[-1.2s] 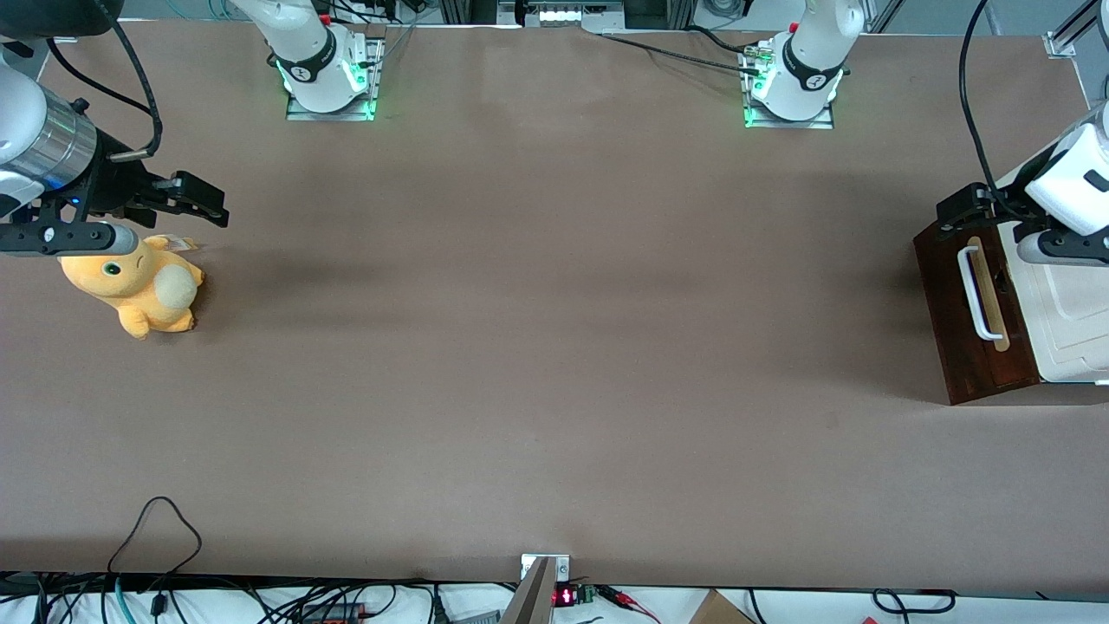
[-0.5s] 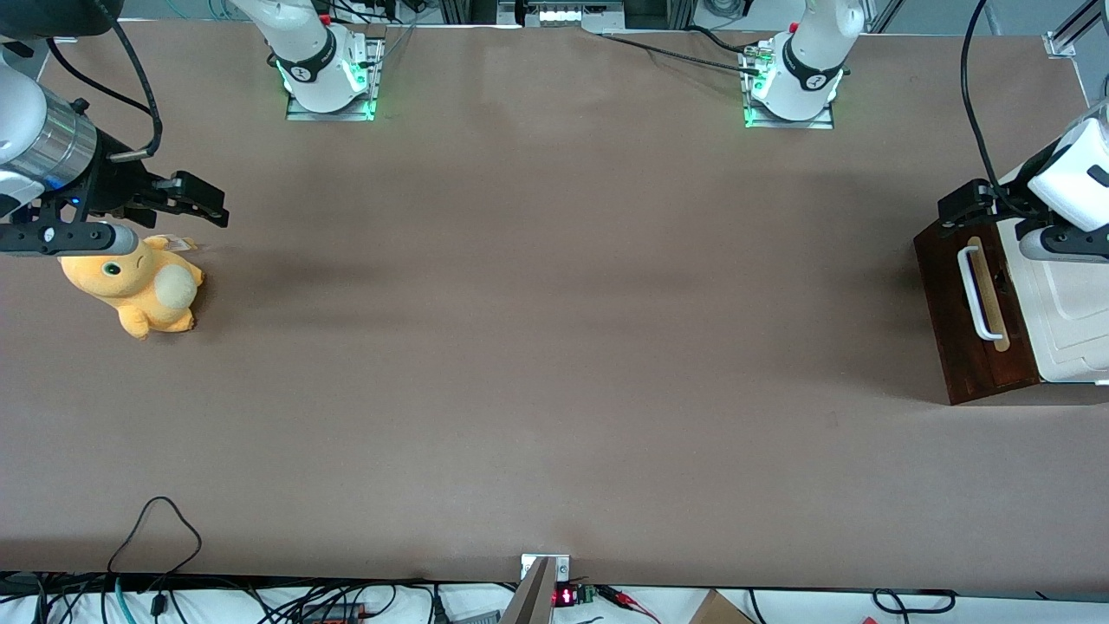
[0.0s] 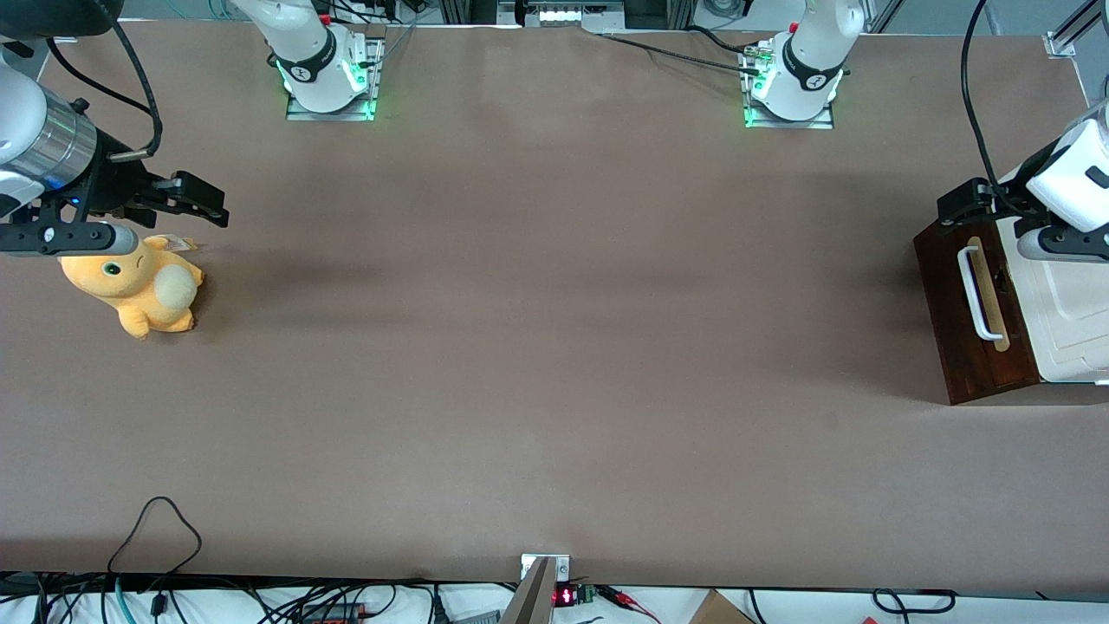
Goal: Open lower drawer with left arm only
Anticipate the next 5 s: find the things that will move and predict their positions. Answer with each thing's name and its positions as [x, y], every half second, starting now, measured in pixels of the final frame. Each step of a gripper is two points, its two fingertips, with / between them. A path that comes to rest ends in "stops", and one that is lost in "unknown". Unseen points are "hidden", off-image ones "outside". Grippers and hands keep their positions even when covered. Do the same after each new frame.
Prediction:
gripper: [941, 228]/[1014, 231] [939, 229]/[1013, 233] [935, 234]/[1018, 229] [912, 243]/[976, 223] [925, 262]/[974, 248] [946, 279]/[992, 270] [960, 293]/[1006, 285] [960, 286]/[994, 277] [963, 282]/[989, 273] [968, 280]/[983, 274] [974, 278]/[982, 275]

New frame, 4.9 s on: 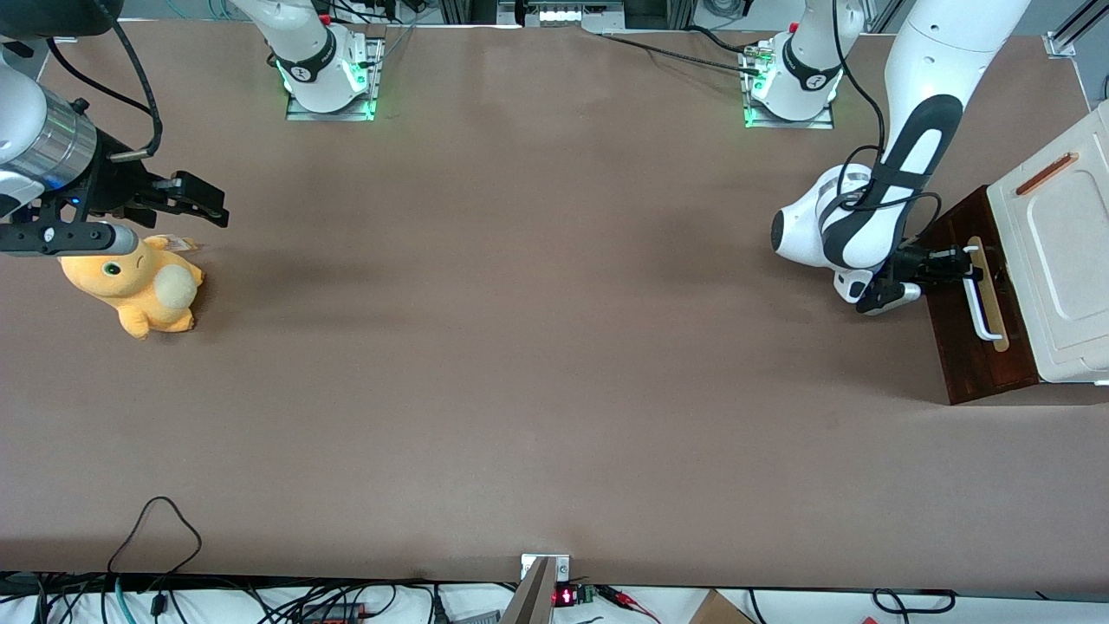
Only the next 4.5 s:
dark wooden drawer with white handle: [1002, 295] [991, 295] [975, 296] [971, 296] stops
gripper: [974, 278]/[982, 275] [957, 282]/[965, 279] [930, 285]/[938, 282] [924, 286]/[932, 283] [907, 293]/[918, 290] [873, 309]/[885, 307] [837, 305]/[883, 297] [841, 293]/[906, 285] [854, 263]/[924, 255] [922, 233]/[992, 236]

